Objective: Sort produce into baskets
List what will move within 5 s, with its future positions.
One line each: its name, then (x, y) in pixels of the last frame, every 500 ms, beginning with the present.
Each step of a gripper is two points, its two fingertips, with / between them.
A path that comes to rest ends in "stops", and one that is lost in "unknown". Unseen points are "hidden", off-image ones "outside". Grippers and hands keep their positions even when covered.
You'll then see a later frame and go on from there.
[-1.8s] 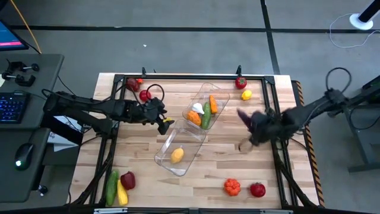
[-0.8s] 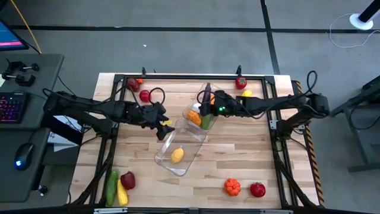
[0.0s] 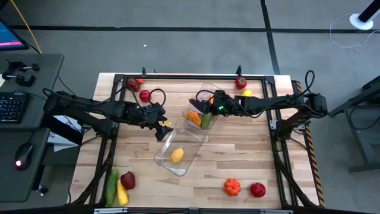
purple eggplant: (200, 106) (202, 116) stops
red pomegranate: (258, 190) (258, 190) (258, 190) (258, 190) (258, 190) (258, 190) hidden hidden hidden (205, 136) (192, 139)
robot's left gripper: (167, 119)/(173, 129) (167, 117)/(174, 126) (173, 112)/(179, 121) (173, 111)/(179, 120) (173, 111)/(179, 120) (173, 111)/(179, 121) (173, 110)/(179, 119) (172, 109)/(179, 118) (173, 110)/(179, 119) (171, 114)/(175, 123) (161, 114)/(164, 123)
robot's right gripper: (199, 107)/(205, 108) (210, 106)/(217, 105) (233, 139)/(238, 135) (232, 169)/(235, 162) (228, 176)/(232, 167) (242, 190)/(245, 178) (260, 199)/(263, 184) (256, 195)/(260, 180) (254, 172)/(257, 160) (202, 142)/(206, 130) (188, 145)/(192, 134)

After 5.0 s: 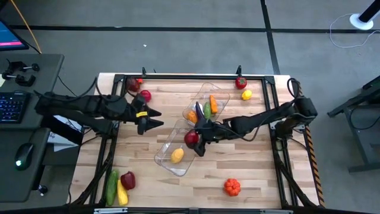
red pomegranate: (192, 139) (189, 150) (188, 147) (187, 145) stops
dark red apple: (128, 180) (128, 180) hidden hidden hidden hidden (138, 180) (138, 180) (139, 179) hidden hidden
yellow mango: (177, 156) (176, 156) (173, 157) (170, 158) stops
robot's left gripper: (161, 114)/(164, 123) (161, 116)/(164, 124) (148, 150)/(155, 156) (120, 180)/(133, 182) (123, 177)/(136, 179) (127, 174)/(140, 176) (133, 169)/(146, 171) (134, 155)/(141, 166) (136, 169)/(139, 182) (136, 174)/(144, 184) (134, 174)/(142, 184)
robot's right gripper: (188, 145)/(192, 134) (187, 149)/(191, 135) (195, 135)/(196, 120) (210, 133)/(211, 118) stops

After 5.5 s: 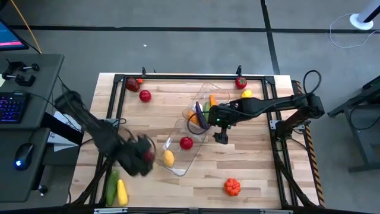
dark red apple: (147, 156) (170, 127) (187, 132) (186, 144) (182, 159) stops
yellow corn cob: (122, 192) (122, 192) (122, 192) (122, 192) (122, 192) (122, 192) (122, 192) (125, 194) (127, 196) stops
robot's left gripper: (147, 152)/(153, 161) (173, 117)/(179, 126) (190, 133)/(193, 143) (189, 133)/(193, 143) (184, 134)/(189, 147) (152, 144)/(161, 155) (116, 181)/(132, 185) (115, 193)/(132, 196) (125, 190)/(139, 193) (141, 181)/(142, 182) (139, 174)/(140, 175)
robot's right gripper: (213, 136)/(215, 122) (234, 125)/(241, 112) (235, 132)/(243, 119) (232, 134)/(240, 120) (232, 135)/(240, 121) (228, 124)/(238, 111) (225, 117)/(234, 104) stops

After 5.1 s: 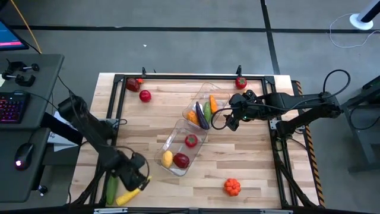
yellow corn cob: (128, 196) (128, 197) (132, 187) (146, 148) (165, 111) (185, 113) (206, 115) (211, 115) (213, 115) stops
robot's left gripper: (136, 179)/(139, 181) (127, 189)/(135, 196) (128, 190)/(133, 196) (152, 145)/(154, 147) (177, 103)/(179, 106) (210, 98)/(212, 101) (209, 99)/(213, 105) (187, 93)/(191, 100) (166, 100)/(169, 108) (168, 105)/(171, 112) (168, 105)/(171, 111)
robot's right gripper: (224, 115)/(233, 102) (224, 115)/(233, 102) (224, 115)/(233, 102) (224, 121)/(232, 109) (225, 123)/(234, 111) (223, 106)/(235, 98) (223, 108)/(234, 97) (219, 111)/(230, 100) (217, 126)/(226, 114) (226, 168)/(232, 154) (222, 180)/(226, 164)

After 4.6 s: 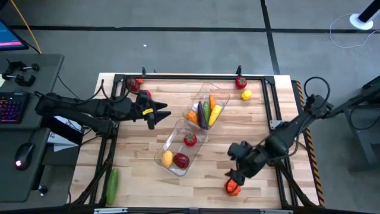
small orange pumpkin: (232, 187) (231, 187) (231, 187) (232, 187) (231, 188) (231, 188) hidden (221, 144) hidden (212, 93) (211, 94)
robot's right gripper: (225, 173)/(231, 159) (222, 182)/(226, 166) (228, 190)/(231, 173) (233, 194)/(235, 177) (230, 197)/(232, 180) (228, 195)/(231, 178) (227, 184)/(228, 166) (210, 145)/(217, 130) (209, 105)/(222, 96) (204, 93)/(217, 88) (202, 100)/(214, 94)

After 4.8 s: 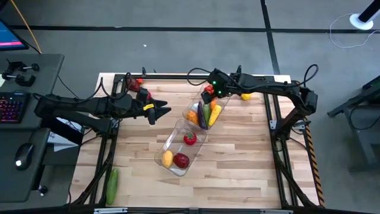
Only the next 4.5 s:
small orange pumpkin: (211, 93) (210, 96) (209, 98) (208, 99) (212, 96) (213, 92) (210, 101) (207, 109) stops
robot's left gripper: (168, 103)/(171, 108) (167, 102)/(171, 108) (167, 102)/(171, 107) (167, 102)/(171, 107) (168, 104)/(171, 109) (170, 106)/(174, 111) (187, 95)/(191, 103) (198, 98)/(201, 107) (203, 96)/(206, 106) (201, 102)/(205, 111)
robot's right gripper: (203, 97)/(215, 91) (203, 100)/(215, 93) (203, 98)/(214, 90) (202, 105)/(211, 95) (207, 102)/(216, 90) (206, 101)/(216, 91) (198, 111)/(204, 99) (204, 116)/(210, 102) (201, 115)/(207, 101) (200, 115)/(206, 101)

